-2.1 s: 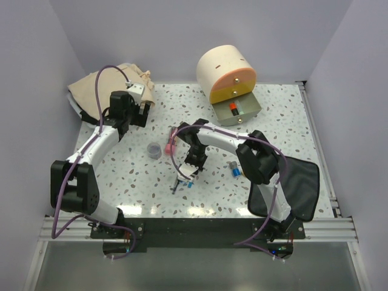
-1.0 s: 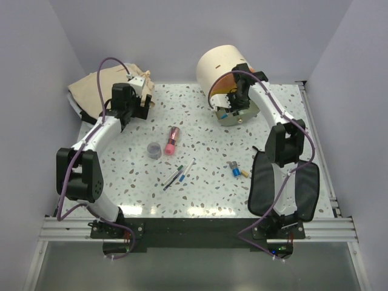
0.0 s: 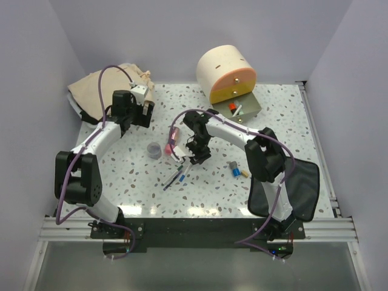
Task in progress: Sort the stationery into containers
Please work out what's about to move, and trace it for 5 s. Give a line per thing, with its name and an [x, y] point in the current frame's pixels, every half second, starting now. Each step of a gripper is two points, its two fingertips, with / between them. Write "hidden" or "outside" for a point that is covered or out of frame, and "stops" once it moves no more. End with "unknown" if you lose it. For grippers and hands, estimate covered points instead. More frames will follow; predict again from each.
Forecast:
white marker with blue cap: [187, 170] [187, 170] [192, 158] [219, 106] hidden hidden [228, 109] [228, 109] [228, 109] hidden hidden
dark blue pen: [173, 180] [173, 180] [172, 179] [172, 179] [172, 179] [172, 179] [172, 179] [172, 179] [177, 169] [193, 145] [220, 118]
robot's left gripper: [131, 113]/[149, 119] [130, 114]/[149, 120] [131, 114]/[149, 120] [129, 109]/[148, 115] [128, 108]/[147, 113] [126, 108]/[146, 112] [129, 115]/[148, 119] [128, 120]/[148, 123] [128, 120]/[148, 123] [130, 114]/[149, 118] [135, 100]/[153, 105]
robot's right gripper: [199, 164]/[194, 158] [193, 168]/[188, 163] [194, 163]/[194, 163] [229, 102]/[229, 101] [235, 109]/[233, 99] [216, 130]/[213, 120] [188, 163]/[183, 157] [183, 171]/[179, 167] [182, 171]/[179, 168] [200, 155]/[200, 155] [234, 114]/[234, 114]

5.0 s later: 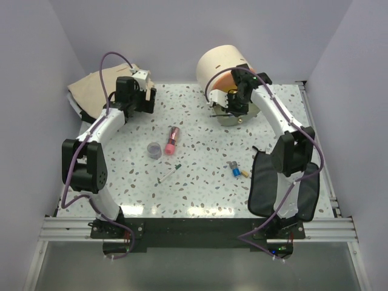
dark blue pen: [222, 115] [231, 109] [231, 108] [230, 109] [230, 109] [230, 109] [230, 109] hidden hidden [230, 109] [230, 109]
white marker with green cap: [170, 173] [170, 173] [170, 173] [170, 173] [170, 173] [174, 172] [195, 158] [227, 117] [233, 109] stops
robot's left gripper: [135, 101]/[153, 105] [136, 102]/[154, 106] [134, 107]/[153, 111] [134, 109]/[153, 113] [134, 110]/[153, 115] [134, 109]/[154, 114] [127, 101]/[147, 106] [134, 95]/[153, 100] [135, 96]/[154, 100] [139, 94]/[157, 98] [162, 90]/[162, 90]
robot's right gripper: [236, 115]/[236, 114] [245, 110]/[247, 104] [222, 125]/[222, 116] [185, 162]/[182, 157] [179, 170]/[176, 165] [178, 171]/[176, 169] [202, 152]/[202, 152] [238, 119]/[238, 118] [245, 110]/[245, 110] [246, 107]/[249, 101] [244, 123]/[244, 123]

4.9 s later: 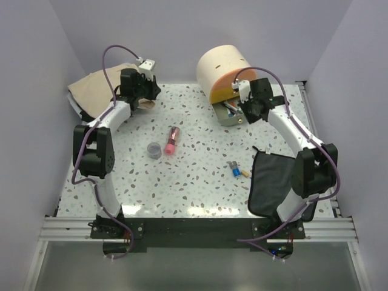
grey-green drawer: [236, 110] [236, 110] [235, 107] [233, 102] [231, 98] [231, 97] stops
robot's left gripper: [159, 89]/[160, 90] [162, 96]/[162, 96] [164, 97]/[164, 97] [165, 97]/[165, 97] [166, 98]/[166, 98] [166, 98]/[166, 98] [166, 100]/[166, 100] [167, 100]/[167, 100] [167, 100]/[167, 100] [167, 100]/[169, 101] [162, 98]/[176, 103]
robot's right gripper: [248, 119]/[248, 119] [239, 124]/[239, 124] [235, 113]/[235, 113] [229, 104]/[229, 104] [223, 105]/[223, 105] [222, 107]/[222, 107] [223, 107]/[223, 107] [221, 102]/[221, 102] [219, 100]/[219, 100] [216, 105]/[224, 101] [230, 93]/[246, 93]

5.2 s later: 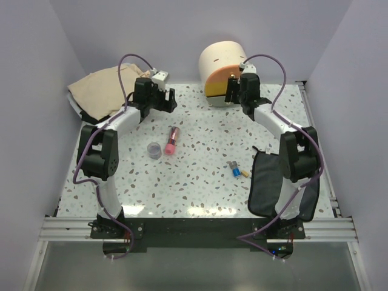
robot's right gripper: [228, 94]/[241, 95] [227, 90]/[240, 90] [226, 90]/[237, 91] [230, 89]/[231, 90] [236, 96]/[236, 96] [228, 90]/[237, 90] [227, 87]/[233, 87] [228, 86]/[233, 86] [228, 88]/[234, 88] stops

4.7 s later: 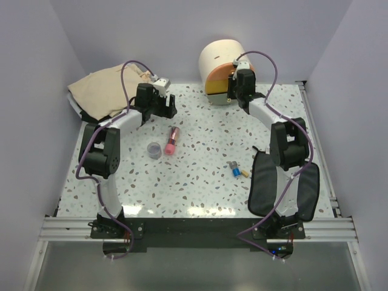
robot's right gripper: [229, 90]/[233, 90] [229, 88]/[233, 88] [229, 87]/[233, 87] [234, 93]/[236, 93] [233, 96]/[241, 95] [231, 93]/[237, 93] [230, 88]/[234, 88] [228, 90]/[235, 89] [230, 90]/[234, 89] [232, 96]/[236, 96] [233, 100]/[237, 99]

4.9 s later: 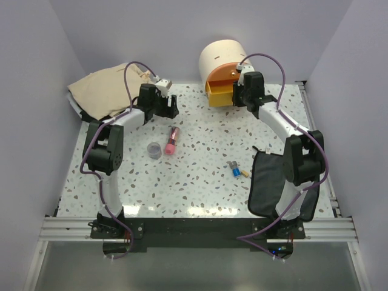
pencil tube with pink cap: [172, 141] [172, 141] [172, 141] [172, 141] [172, 141] [172, 141] [170, 139] [164, 135] hidden [176, 87] hidden
robot's left gripper: [165, 108]/[178, 112] [165, 108]/[178, 112] [161, 102]/[176, 107] [142, 109]/[158, 116] [111, 116]/[130, 121] [108, 125]/[128, 130] [108, 129]/[128, 134] [110, 130]/[130, 135] [114, 130]/[132, 135] [121, 128]/[138, 131] [121, 115]/[138, 119]
robot's right gripper: [233, 99]/[237, 99] [234, 106]/[240, 105] [237, 121]/[246, 118] [209, 150]/[209, 139] [185, 146]/[177, 137] [182, 148]/[172, 141] [175, 146]/[164, 140] [164, 137]/[159, 134] [177, 136]/[171, 132] [175, 93]/[171, 84] [218, 80]/[216, 71]

